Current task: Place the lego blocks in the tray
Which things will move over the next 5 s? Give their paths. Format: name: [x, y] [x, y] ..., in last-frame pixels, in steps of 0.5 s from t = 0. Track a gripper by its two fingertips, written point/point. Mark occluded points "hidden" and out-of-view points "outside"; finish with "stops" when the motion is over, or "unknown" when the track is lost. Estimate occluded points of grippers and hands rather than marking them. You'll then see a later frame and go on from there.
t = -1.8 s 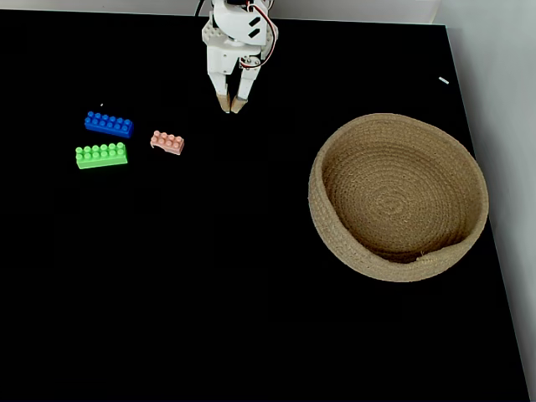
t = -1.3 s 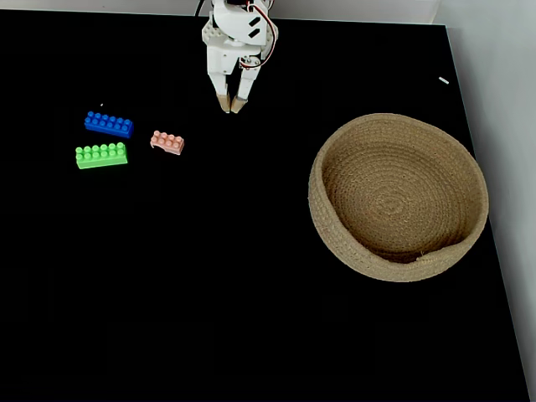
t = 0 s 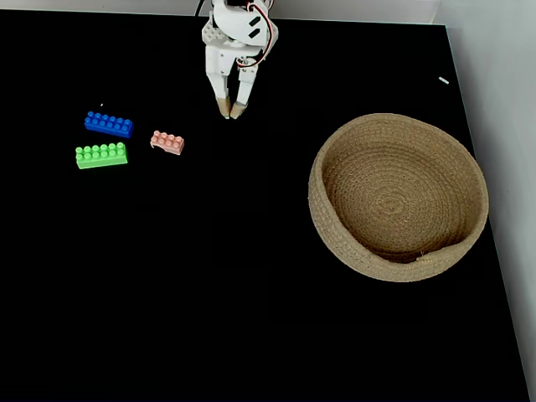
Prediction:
pink lego block: [167, 142] [167, 142] [167, 142] [167, 142] [167, 142] [235, 148] [302, 155] [371, 186] [437, 218] [450, 224] [450, 224]
white robot gripper: [227, 117]/[233, 117] [198, 126]/[199, 134] [170, 134]/[165, 152] [168, 133]/[163, 152] [167, 131]/[161, 152] [231, 144]/[237, 159] [295, 157]/[313, 166] [360, 177]/[395, 178] [302, 183]/[332, 195] [205, 157]/[214, 179] [125, 131]/[117, 160]

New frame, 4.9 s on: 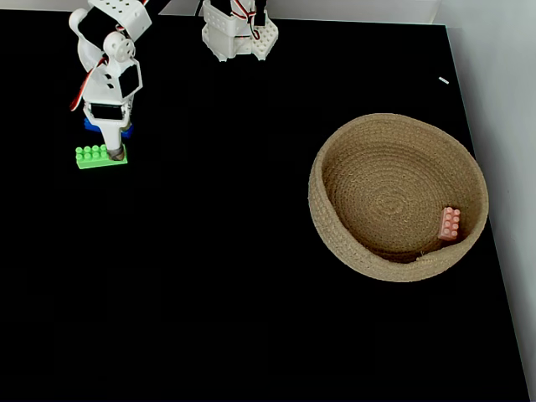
green lego block: [101, 156] [101, 156] [101, 156] [101, 156] [101, 156] [108, 160] [188, 177] [367, 153] [351, 164] [338, 173] [338, 173]
white robot gripper: [125, 131]/[116, 159] [124, 131]/[118, 162] [116, 130]/[112, 160] [111, 135]/[110, 166] [110, 144]/[111, 176] [116, 150]/[116, 173] [186, 162]/[202, 188] [358, 150]/[383, 158] [268, 151]/[288, 171] [175, 142]/[181, 173] [122, 113]/[111, 147]

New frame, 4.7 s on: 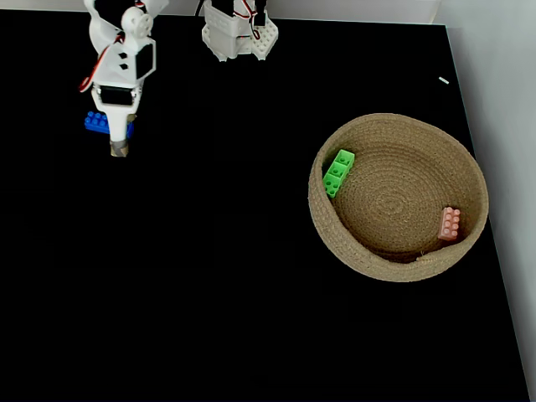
blue lego block: [109, 125] [109, 125] [109, 125] [108, 126] [107, 128] [210, 172] [334, 184] [363, 195] [360, 206] stops
white robot gripper: [131, 122]/[119, 156] [116, 107]/[106, 141] [116, 108]/[103, 142] [116, 114]/[105, 142] [116, 119]/[107, 142] [210, 164]/[219, 183] [324, 180]/[351, 188] [316, 177]/[332, 178] [257, 162]/[264, 161] [227, 133]/[234, 132] [229, 112]/[235, 113]

